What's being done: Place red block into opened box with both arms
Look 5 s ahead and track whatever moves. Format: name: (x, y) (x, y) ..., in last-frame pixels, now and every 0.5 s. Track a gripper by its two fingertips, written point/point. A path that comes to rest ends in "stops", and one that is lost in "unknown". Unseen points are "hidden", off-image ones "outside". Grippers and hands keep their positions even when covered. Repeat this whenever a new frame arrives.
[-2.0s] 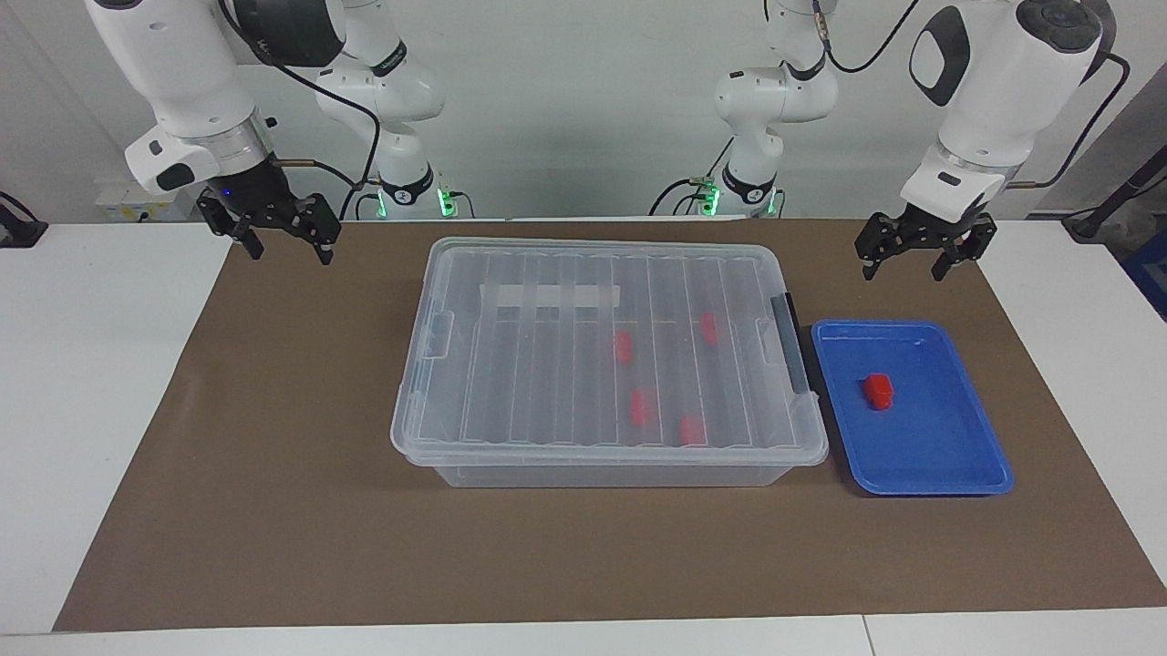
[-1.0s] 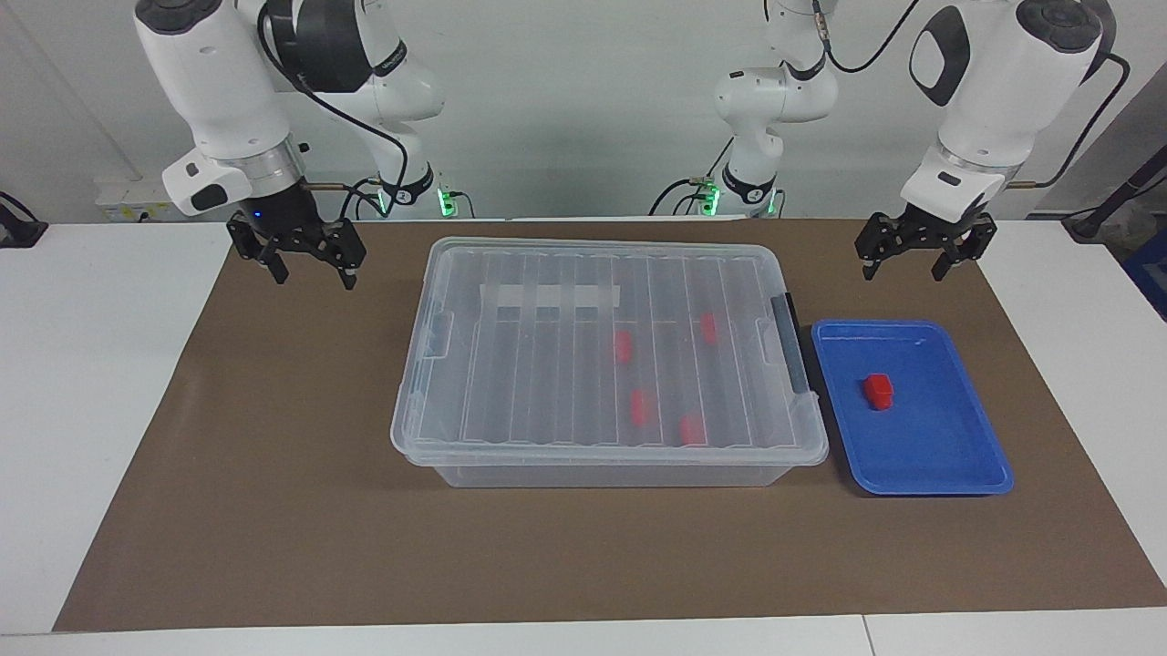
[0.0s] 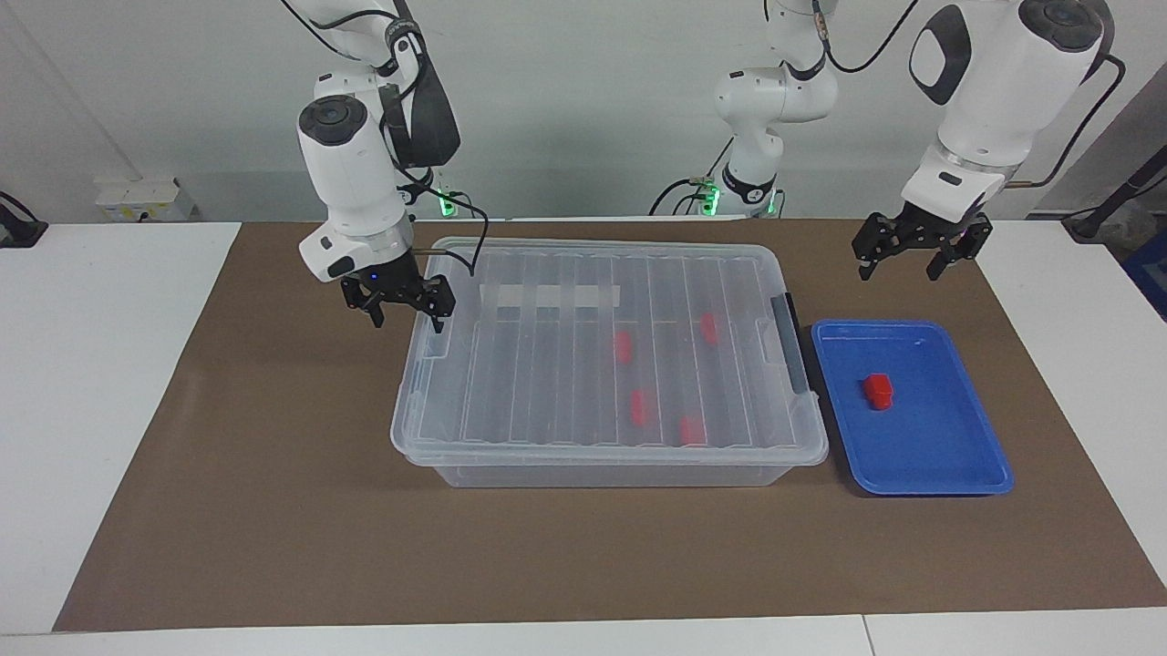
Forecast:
clear plastic box lid: (605, 346) (605, 346) (557, 344) (513, 343) (479, 343) (466, 341) (455, 341) stops
red block: (879, 390) (879, 390) (879, 390) (879, 390) (879, 390) (879, 390) (879, 391) (884, 393) (895, 371) (880, 333) (781, 338)
robot's left gripper: (869, 274)/(932, 273) (863, 274)/(925, 273) (866, 273)/(928, 271) (910, 277)/(967, 270) (907, 371)/(959, 365) (885, 397)/(933, 391) (868, 390)/(913, 384) (870, 391)/(898, 388) (881, 370)/(898, 368) (880, 329)/(890, 322) (750, 343)/(762, 333)
robot's right gripper: (382, 324)/(438, 329) (367, 320)/(420, 325) (325, 323)/(379, 327) (280, 325)/(336, 326) (246, 324)/(302, 324) (235, 322)/(291, 323) (225, 320)/(281, 322) (218, 319)/(275, 322) (225, 294)/(286, 298) (247, 257)/(313, 265) (240, 251)/(306, 260)

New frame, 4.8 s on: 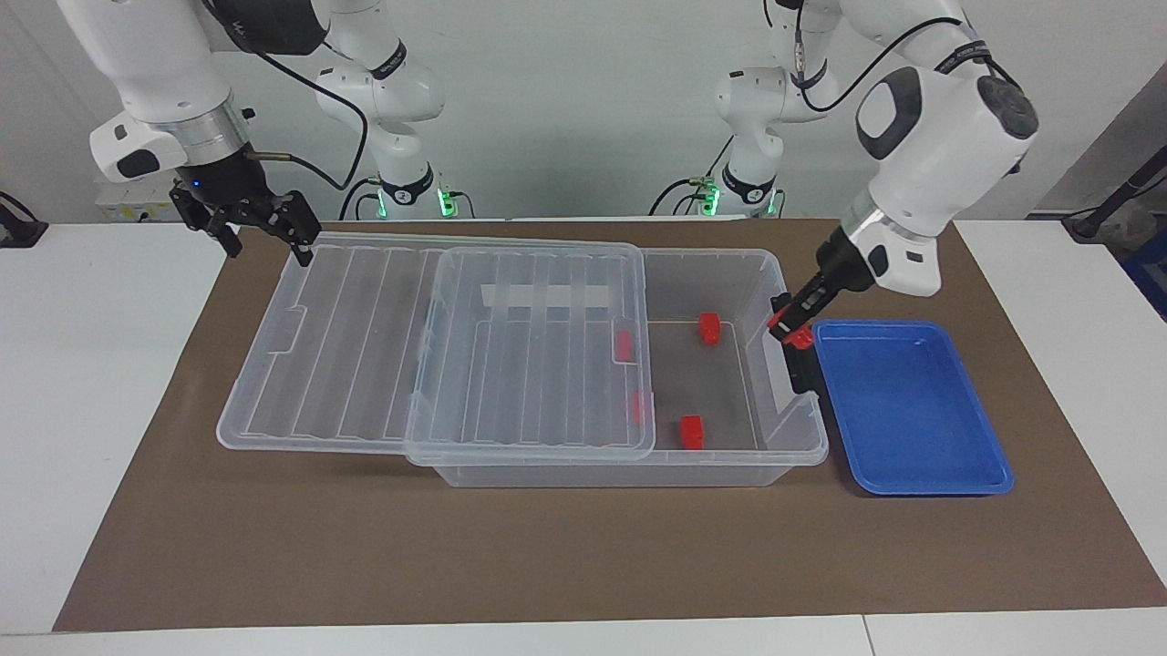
clear plastic box lid: (452, 341) (452, 341) (452, 341) (452, 341) (452, 341) (452, 341) (452, 341) (452, 341) (452, 341) (456, 342) (493, 344)
red block: (795, 333) (748, 350) (716, 360) (708, 371) stops
robot's left gripper: (780, 335)/(790, 325) (727, 353)/(741, 345) (698, 361)/(713, 355) (697, 375)/(712, 370) (696, 377)/(710, 372) (688, 377)/(710, 371) (691, 364)/(717, 355) (724, 312)/(754, 300) (855, 256)/(907, 241) (892, 232)/(947, 223) (881, 241)/(938, 237)
robot's right gripper: (239, 252)/(305, 261) (247, 253)/(312, 262) (251, 253)/(315, 263) (250, 254)/(314, 263) (248, 259)/(312, 268) (243, 264)/(304, 274) (251, 291)/(264, 294) (225, 321)/(226, 321) (236, 325)/(236, 325) (250, 327)/(250, 327) (286, 334)/(286, 334)

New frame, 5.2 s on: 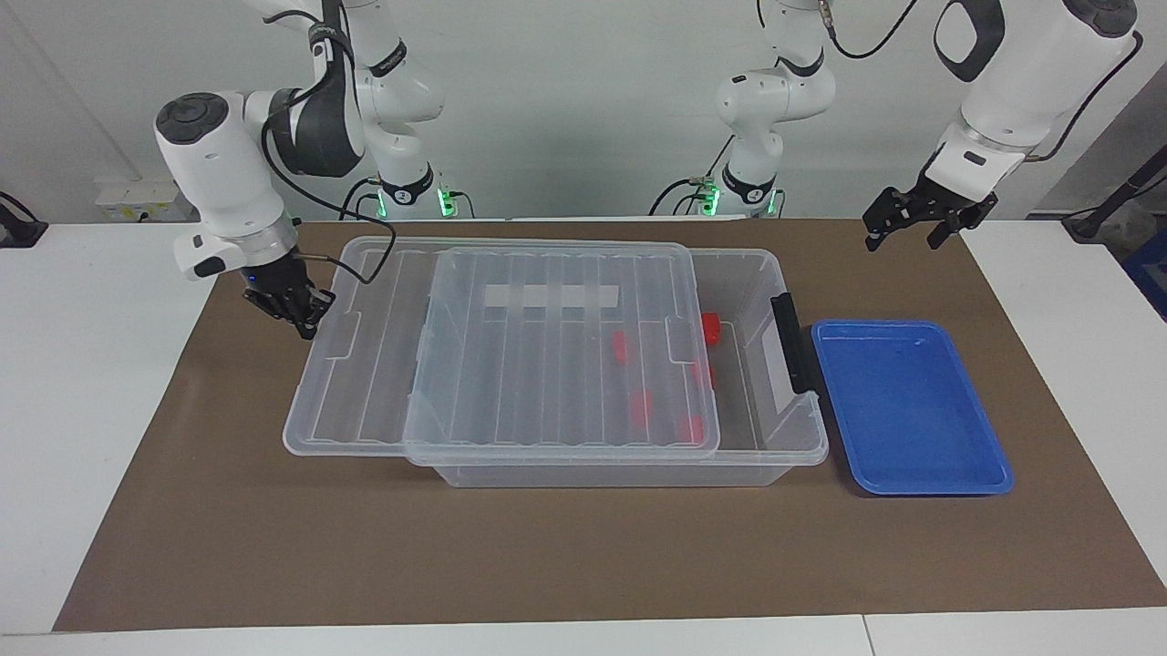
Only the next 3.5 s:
clear plastic box lid: (511, 344) (555, 344) (602, 346) (612, 350) stops
robot's left gripper: (876, 245)/(934, 241) (871, 251)/(930, 249) (868, 255)/(926, 253) stops
robot's right gripper: (305, 334)/(306, 335) (368, 332)/(369, 332) (411, 325)/(412, 325) (406, 325)/(406, 325) (338, 305)/(368, 312) (249, 263)/(307, 276) (232, 254)/(296, 264) (242, 250)/(305, 260)

